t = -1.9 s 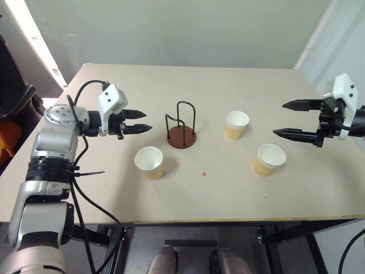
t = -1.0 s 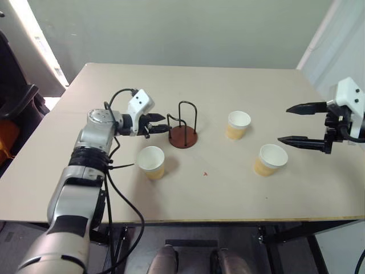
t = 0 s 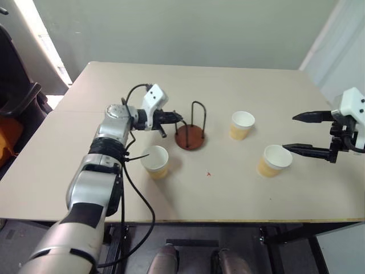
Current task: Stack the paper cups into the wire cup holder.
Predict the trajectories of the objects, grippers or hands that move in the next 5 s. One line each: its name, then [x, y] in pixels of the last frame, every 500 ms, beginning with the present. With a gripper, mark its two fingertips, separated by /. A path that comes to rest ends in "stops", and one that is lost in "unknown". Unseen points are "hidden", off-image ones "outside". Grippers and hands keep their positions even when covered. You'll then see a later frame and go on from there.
wire cup holder with wooden base: [190, 128] [217, 162] [222, 169] [221, 169] [218, 169] [214, 169] stops
yellow and white paper cup: [274, 160] [277, 160] [277, 160] [276, 160] [273, 160] [273, 148] [241, 140] [221, 146] [212, 159] [211, 163] [211, 163]
yellow and white paper cup: [242, 125] [243, 125] [244, 126] [242, 125] [239, 125] [234, 124] [233, 124] [232, 124] [230, 123] [231, 115] [232, 102]
yellow and white paper cup: [156, 163] [158, 163] [159, 163] [157, 163] [155, 165] [149, 167] [148, 168] stops
left gripper: [181, 116]/[182, 119] [212, 145]/[212, 148] [215, 147]/[216, 161] [201, 138]/[204, 163] [181, 134]/[183, 164] [168, 131]/[171, 161] [165, 135]/[169, 165] [164, 130]/[169, 160] [159, 112]/[169, 139] [165, 112]/[176, 137] [167, 118]/[176, 144]
right gripper: [292, 118]/[282, 146] [275, 143]/[271, 171] [271, 148]/[267, 175] [271, 149]/[267, 173] [270, 159]/[267, 174] [279, 150]/[276, 156] [251, 141]/[249, 148] [233, 134]/[235, 146] [224, 111]/[238, 138] [229, 101]/[236, 123] [235, 97]/[236, 113]

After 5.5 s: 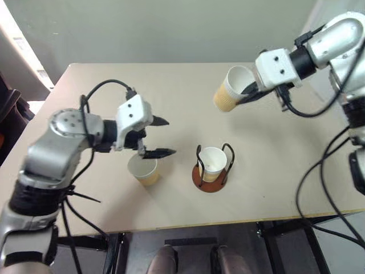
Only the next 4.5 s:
yellow and white paper cup: [233, 89] [223, 122] [214, 144] [209, 157] [209, 157] [210, 157] [214, 158] stops
yellow and white paper cup: [144, 168] [144, 168] [143, 167] [142, 167] [141, 166] [148, 162] [188, 144] [219, 134] [218, 143] [216, 153]
left gripper: [169, 124]/[176, 151] [163, 137]/[167, 167] [157, 141]/[161, 171] [146, 149]/[147, 180] [144, 165]/[141, 188] [150, 171]/[152, 176] [187, 152]/[188, 158] [214, 140]/[216, 148] [212, 139]/[206, 153] [209, 138]/[195, 157]
right gripper: [241, 94]/[236, 104] [228, 119]/[232, 133] [217, 131]/[231, 150] [199, 125]/[220, 154] [191, 115]/[196, 148] [209, 122]/[212, 155] [264, 129]/[260, 162] [309, 135]/[298, 167] [301, 133]/[291, 164] [294, 131]/[284, 160]

